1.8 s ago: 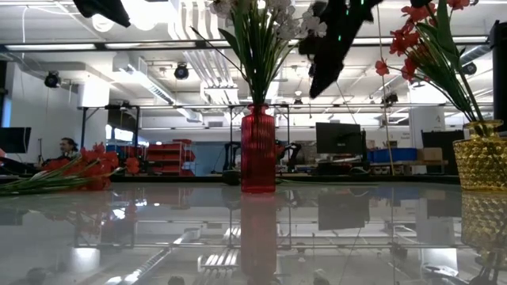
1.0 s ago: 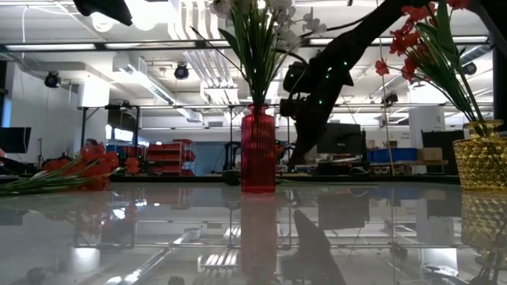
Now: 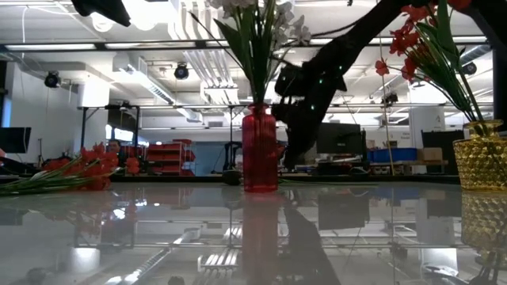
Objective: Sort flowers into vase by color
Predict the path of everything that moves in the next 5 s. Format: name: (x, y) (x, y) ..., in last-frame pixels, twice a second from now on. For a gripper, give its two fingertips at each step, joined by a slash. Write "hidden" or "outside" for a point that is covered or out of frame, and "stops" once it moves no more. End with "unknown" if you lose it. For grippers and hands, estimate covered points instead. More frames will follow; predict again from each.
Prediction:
white flower bunch: (257, 49) (264, 49) (269, 49) stops
black tulip: (284, 181) (284, 181) (284, 181) (284, 181) (284, 181) (284, 181) (284, 181) (284, 181) (286, 175) (288, 102) (299, 25)
robot's left gripper: (128, 24)/(128, 20) (128, 24)/(128, 20) (128, 24)/(128, 20) (129, 23)/(129, 19) (129, 23)/(129, 19) (129, 23)/(129, 19) (129, 23)/(129, 19) (129, 23)/(129, 19) (133, 21)/(133, 17) (135, 18)/(135, 14) outside
robot's right gripper: (285, 162)/(286, 164) (296, 132)/(298, 132) (309, 134)/(315, 134) (304, 117)/(312, 119) (310, 163)/(317, 164) (292, 170)/(297, 174) (289, 186)/(292, 187) (290, 185)/(290, 184) (290, 181)/(290, 181) (287, 109)/(287, 109) outside

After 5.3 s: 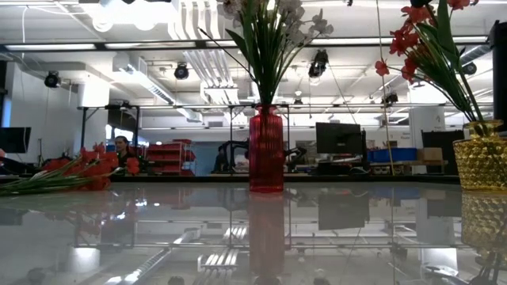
black tulip: hidden hidden hidden hidden (472, 17) (461, 32) (453, 42) (444, 53) (438, 57) stops
robot's left gripper: outside outside (180, 5)/outside outside outside outside outside outside stops
robot's right gripper: outside outside outside outside outside (433, 1)/(432, 1) (424, 18)/(424, 19) (421, 48)/(421, 49) (418, 40)/(418, 40) (425, 40)/(425, 40) (432, 38)/(429, 41)

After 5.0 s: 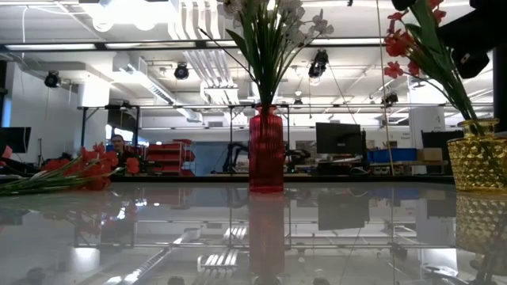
red flower bunch: (67, 174) (67, 174) (67, 174) (67, 174) (67, 174) (66, 174) (54, 175) (76, 165) (99, 136) (139, 44) (174, 2)
robot's left gripper: outside outside outside (119, 1)/outside (62, 80)/(65, 79) (15, 134)/(31, 143) outside/(2, 194) outside (68, 148)/(68, 148) (99, 44)/(99, 44) outside
robot's right gripper: (432, 38)/(429, 41) (457, 14)/(446, 29) outside/(490, 23) outside outside outside outside outside outside outside outside

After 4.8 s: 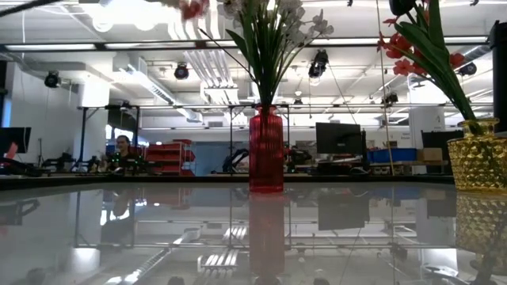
red flower bunch: (174, 2) hidden hidden hidden hidden hidden hidden hidden hidden (493, 20) (483, 20)

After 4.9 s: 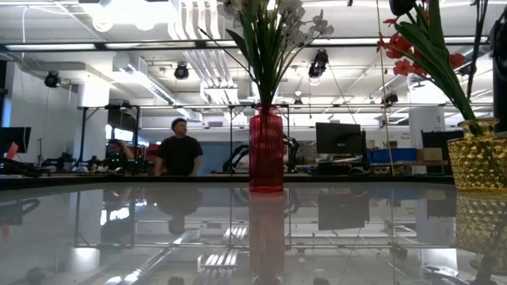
black tulip: (436, 60) (436, 60) (454, 59) (462, 58) stops
yellow textured glass vase: (481, 158) (481, 158) (495, 158) (504, 158) stops
red flower bunch: (433, 65) (433, 65) (452, 62) (462, 61) stops
red flower bunch: (480, 16) (493, 36) (494, 42) (489, 47) (486, 52) stops
robot's right gripper: outside outside (486, 8)/(486, 9) outside outside outside outside outside outside outside outside

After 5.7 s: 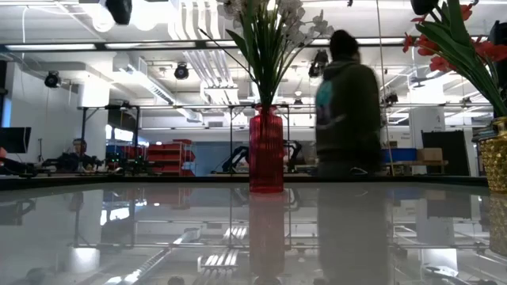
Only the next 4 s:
robot's left gripper: outside (142, 22)/(140, 14) (135, 36)/(133, 29) (133, 71)/(133, 66) (131, 66)/(129, 61) (131, 77)/(128, 75) (132, 101)/(129, 99) (133, 104)/(129, 102) (128, 79)/(124, 78)

